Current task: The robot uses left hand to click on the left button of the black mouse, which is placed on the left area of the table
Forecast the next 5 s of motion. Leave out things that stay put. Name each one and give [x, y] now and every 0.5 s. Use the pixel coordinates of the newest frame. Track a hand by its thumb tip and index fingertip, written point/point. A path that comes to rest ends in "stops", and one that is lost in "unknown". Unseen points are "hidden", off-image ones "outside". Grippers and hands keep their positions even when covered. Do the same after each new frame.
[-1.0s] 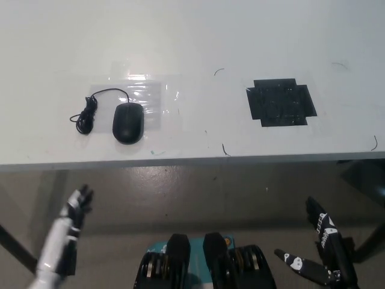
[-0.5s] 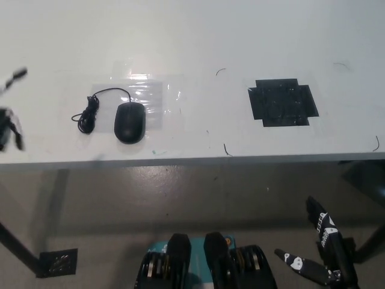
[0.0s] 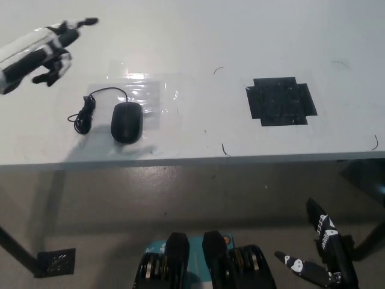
left robot hand: [78, 32]/[97, 20] [124, 38]/[119, 58] [141, 46]/[125, 61] [168, 67]/[147, 81] [157, 76]/[134, 90] [146, 80]/[122, 93] [142, 83]/[117, 96] [141, 89]/[116, 101] [143, 92]/[117, 104] [145, 95]/[119, 111] [147, 96]/[121, 115]

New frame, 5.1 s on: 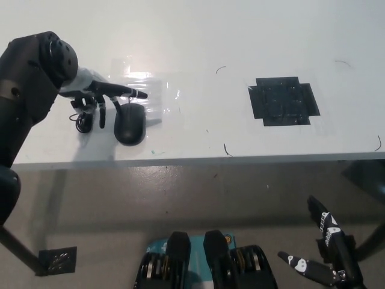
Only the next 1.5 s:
left robot hand: [147, 96]/[122, 115] [160, 31]/[149, 40] [103, 150]/[125, 136] outside
right robot hand: [279, 253]/[311, 196] [278, 256]/[310, 200] [279, 264]/[309, 207] [279, 278]/[309, 225]

